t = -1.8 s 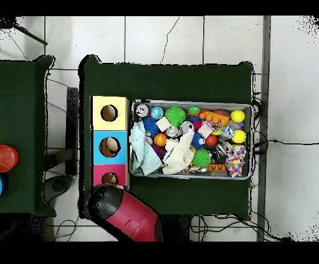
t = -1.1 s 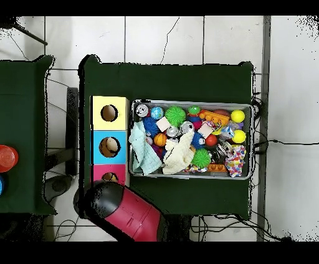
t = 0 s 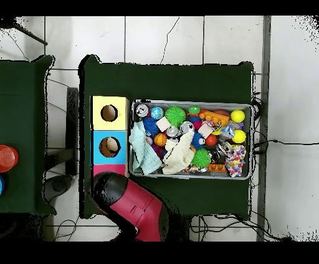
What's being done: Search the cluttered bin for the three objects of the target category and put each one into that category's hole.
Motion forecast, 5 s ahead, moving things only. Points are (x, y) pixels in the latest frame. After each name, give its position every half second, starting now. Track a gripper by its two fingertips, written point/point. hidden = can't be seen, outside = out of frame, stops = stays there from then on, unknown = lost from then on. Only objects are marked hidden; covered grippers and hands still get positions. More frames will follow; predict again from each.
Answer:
gripper: (130, 196)/(130, 196) (133, 184)/(133, 184) (131, 174)/(131, 174) (129, 171)/(129, 171) (125, 174)/(125, 174) (127, 176)/(127, 176) (129, 179)/(129, 179) (128, 180)/(128, 180) (125, 181)/(125, 181) stops

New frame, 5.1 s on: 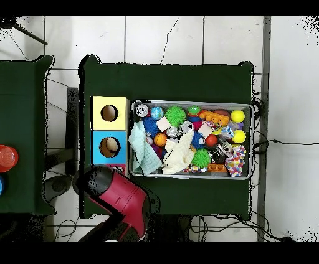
gripper: (125, 182)/(125, 182) (125, 182)/(125, 182) (128, 189)/(128, 189) (126, 188)/(126, 188) (125, 189)/(125, 189) (123, 190)/(123, 190) (120, 190)/(120, 190) stops

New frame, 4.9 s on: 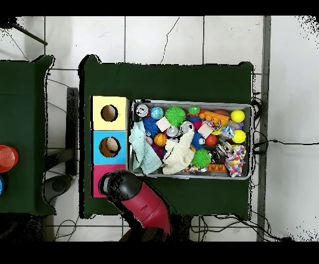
gripper: (119, 189)/(119, 189) (119, 189)/(119, 190) (119, 189)/(119, 190) (120, 189)/(120, 190) (123, 189)/(125, 199) (137, 186)/(139, 196) (149, 175)/(151, 185) (150, 181)/(150, 181) (150, 182)/(150, 182) (141, 186)/(141, 186) (133, 191)/(133, 191)

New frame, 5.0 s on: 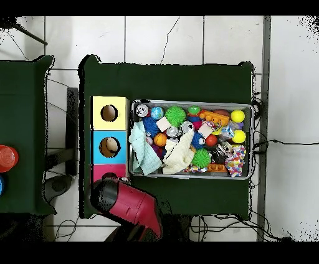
gripper: (133, 191)/(133, 191) (131, 190)/(131, 190) (130, 184)/(130, 184) (130, 185)/(130, 185) (134, 184)/(134, 184) (138, 183)/(138, 183) (138, 183)/(138, 183) (138, 183)/(138, 183) (134, 186)/(134, 186) (131, 188)/(131, 188) (141, 186)/(141, 186)

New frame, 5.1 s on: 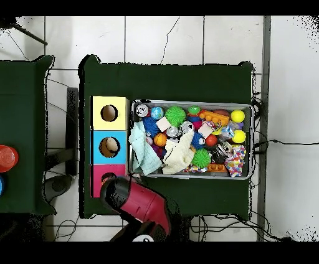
gripper: (143, 187)/(143, 187) (144, 188)/(144, 188) (134, 194)/(134, 194) (129, 197)/(129, 197) (125, 193)/(125, 193) (120, 189)/(120, 189) (118, 185)/(118, 185) (118, 183)/(118, 183) stops

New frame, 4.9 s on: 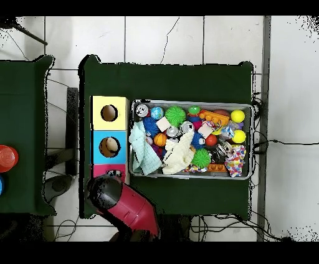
gripper: (118, 182)/(118, 182) (118, 182)/(118, 182) (118, 182)/(118, 182) (118, 183)/(118, 183) (129, 188)/(129, 188) (149, 174)/(149, 174) (152, 163)/(152, 163) (150, 157)/(150, 157) (148, 158)/(148, 158) (147, 154)/(147, 154) (160, 146)/(160, 146)

